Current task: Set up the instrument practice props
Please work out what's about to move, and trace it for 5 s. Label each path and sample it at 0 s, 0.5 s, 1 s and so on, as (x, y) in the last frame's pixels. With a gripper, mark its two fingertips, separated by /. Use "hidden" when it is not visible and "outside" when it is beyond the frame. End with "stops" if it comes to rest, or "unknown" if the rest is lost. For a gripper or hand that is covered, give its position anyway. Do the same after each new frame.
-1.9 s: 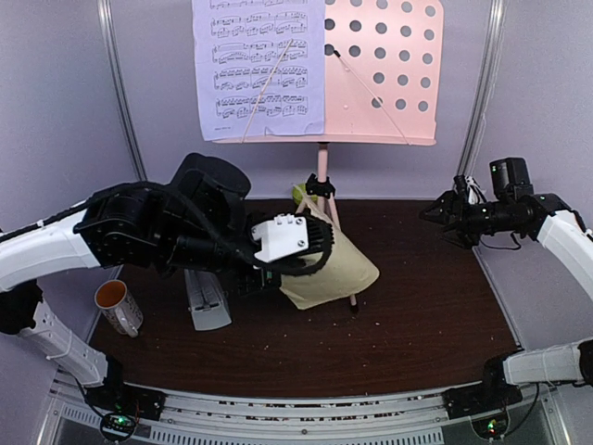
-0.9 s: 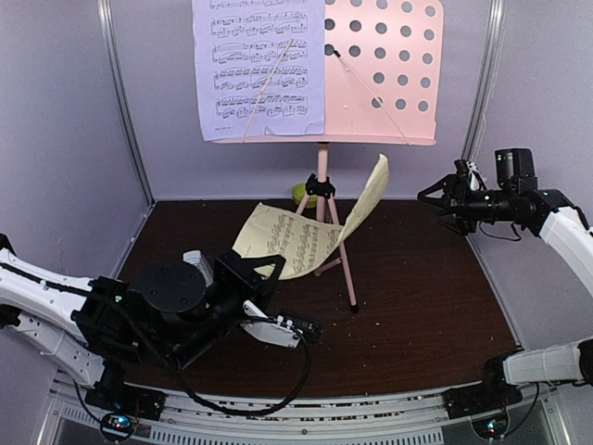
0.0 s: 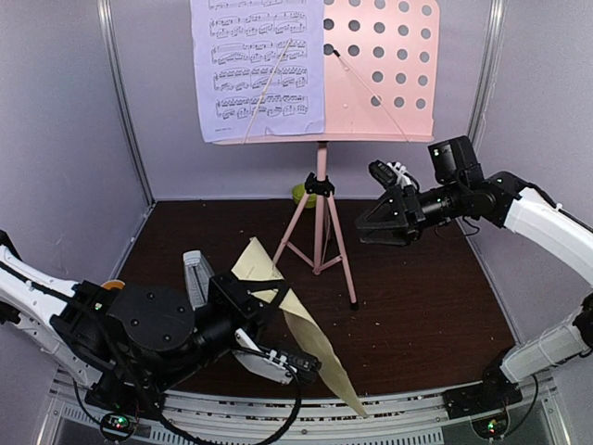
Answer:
yellow sheet music: (298, 323) (298, 321) (312, 285) (326, 249) (326, 225) (329, 267) (307, 284) (324, 317) (343, 339) stops
robot's left gripper: (285, 286)/(285, 286) (286, 282)/(286, 282) (276, 214)/(276, 214) (271, 156)/(271, 156) (267, 141)/(267, 141) (245, 199)/(245, 199) (231, 216)/(239, 252) (234, 293)/(233, 341) (236, 281)/(234, 329) (272, 282)/(272, 323) (299, 295)/(297, 319)
robot's right gripper: (358, 225)/(361, 238) (363, 272)/(367, 283) (350, 261)/(350, 281) (330, 234)/(314, 276) (337, 215)/(312, 257) (342, 216)/(332, 229) (332, 237)/(332, 237) (343, 269)/(344, 269) (356, 305)/(356, 305) (348, 308)/(348, 308) (343, 306)/(343, 306)

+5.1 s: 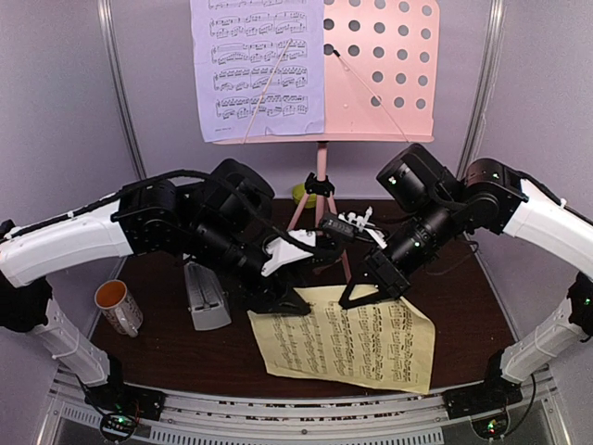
yellow sheet music: (344, 337) (338, 291) (310, 210) (314, 186) (343, 176) (356, 177) (353, 173) (306, 116) (267, 64) (256, 52) (257, 51)
robot's left gripper: (308, 293)/(307, 312) (297, 275)/(297, 275) (268, 216)/(268, 216) (268, 192)/(268, 192) (256, 150)/(264, 165) (270, 163)/(286, 189) (301, 177)/(301, 178) (267, 122)/(267, 122) (223, 54)/(223, 54) (220, 48)/(220, 48) (219, 45)/(219, 45)
robot's right gripper: (342, 305)/(342, 305) (359, 252)/(369, 244) (396, 205)/(394, 207) (380, 170)/(379, 175) (408, 147)/(408, 148) (420, 151)/(420, 151) (419, 148)/(419, 148) (422, 82)/(434, 88) (391, 68)/(408, 73) (363, 76)/(382, 77) (366, 83)/(374, 82)

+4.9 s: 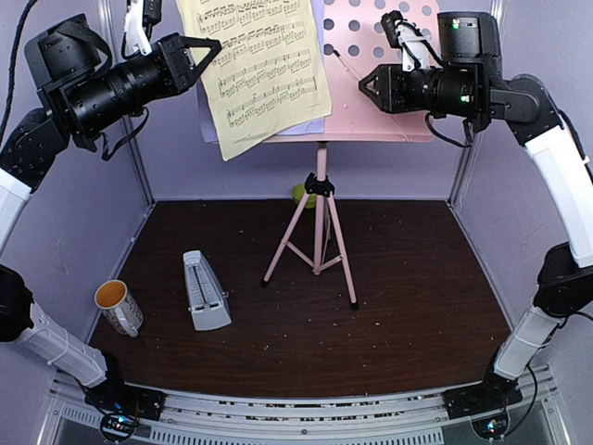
yellow sheet music: (255, 51) (262, 51) (261, 46) (265, 40) (287, 34) (319, 34) (346, 39) (363, 52) (368, 54) (376, 54) (377, 57)
robot's left gripper: (219, 46)/(219, 46) (227, 47)/(227, 47) (227, 43)/(227, 43) (228, 37)/(228, 37) (254, 32)/(254, 32) (285, 31)/(285, 31) (312, 34)/(312, 34) (310, 38)/(323, 37) (318, 48)/(318, 48) (327, 51)/(327, 51) (328, 52)/(337, 52)
robot's right gripper: (362, 85)/(374, 84) (361, 81)/(374, 80) (363, 85)/(365, 84) (363, 82)/(364, 82) (359, 80)/(360, 80) (358, 81)/(359, 81) (357, 82)/(357, 82) (359, 83)/(359, 83) (358, 83)/(359, 83) (359, 83)/(360, 83) (355, 82)/(364, 80)

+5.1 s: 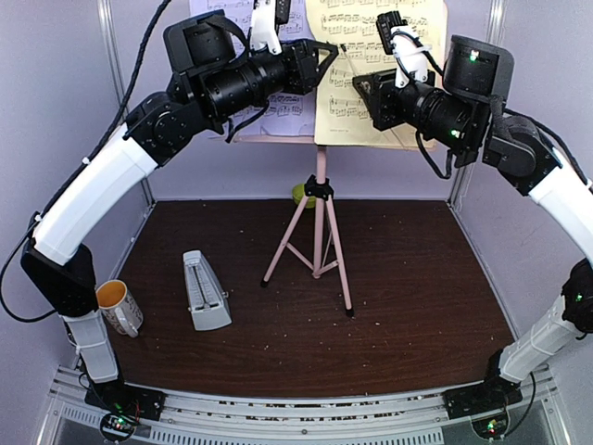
white metronome: (207, 293) (207, 293) (207, 293) (207, 293) (207, 293) (207, 293) (207, 293) (209, 293) (245, 299) (286, 306) (286, 309)
robot's left gripper: (325, 51)/(338, 51) (288, 38)/(311, 37) (266, 80)/(292, 85) (220, 151)/(246, 161) (198, 205)/(225, 210) (173, 240)/(203, 241) (175, 263)/(208, 261) (188, 273)/(211, 271) (228, 274)/(253, 275) (271, 278)/(296, 284) (246, 267)/(286, 274)
robot's right gripper: (355, 81)/(367, 78) (353, 80)/(373, 76) (396, 65)/(433, 64) (414, 147)/(448, 138) (397, 229)/(425, 212) (358, 268)/(389, 249) (350, 259)/(380, 242) (346, 255)/(377, 239) (348, 254)/(379, 239) (354, 263)/(384, 248) (332, 262)/(364, 249)

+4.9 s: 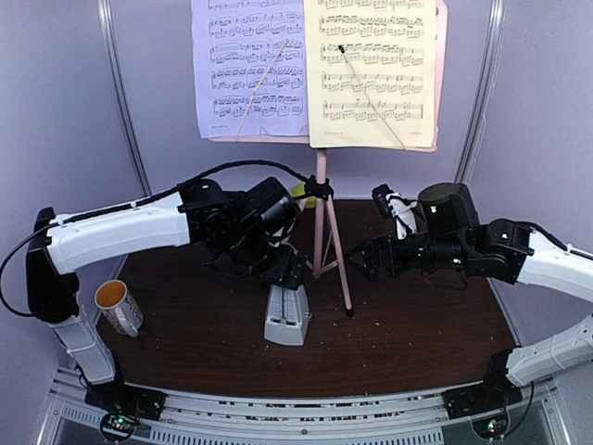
white metronome: (286, 309) (286, 309) (286, 309) (289, 308) (296, 306) (310, 308) (297, 314) (288, 316) (279, 317) stops
robot's left gripper: (260, 271)/(301, 280) (188, 259)/(224, 255) (176, 258)/(212, 253) (167, 266)/(204, 262) (176, 271)/(212, 268) (201, 286)/(225, 293) (225, 302)/(240, 331) (236, 312)/(251, 349) (241, 315)/(252, 349) (243, 317)/(253, 345) (244, 316)/(254, 343)
robot's right gripper: (344, 259)/(375, 246) (272, 251)/(314, 243) (262, 273)/(309, 274) (277, 277)/(314, 284) (283, 277)/(311, 281) (300, 279)/(327, 277) (295, 291)/(316, 285) (283, 291)/(301, 283) stops

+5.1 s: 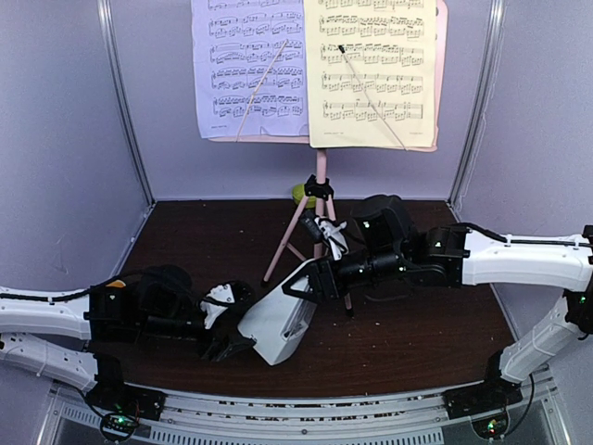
white metronome: (280, 316) (283, 315) (292, 305) (284, 308) (276, 309) (269, 312) (269, 312) (269, 312) (270, 313) (251, 312) (258, 285)
robot's left gripper: (244, 316)/(254, 343) (238, 307)/(252, 343) (205, 291)/(232, 317) (198, 293)/(228, 311) (203, 296)/(232, 316) (201, 282)/(231, 300) (222, 262)/(258, 267) (250, 274)/(292, 273) (251, 288)/(281, 286) (230, 283)/(257, 284) (234, 252)/(260, 258)
robot's right gripper: (283, 289)/(299, 281) (286, 288)/(303, 281) (285, 271)/(309, 266) (271, 282)/(298, 276) (267, 282)/(295, 279) (241, 272)/(285, 276) (306, 231)/(350, 242) (339, 239)/(379, 244) (341, 247)/(380, 250) (316, 278)/(346, 274) (304, 286)/(319, 280)

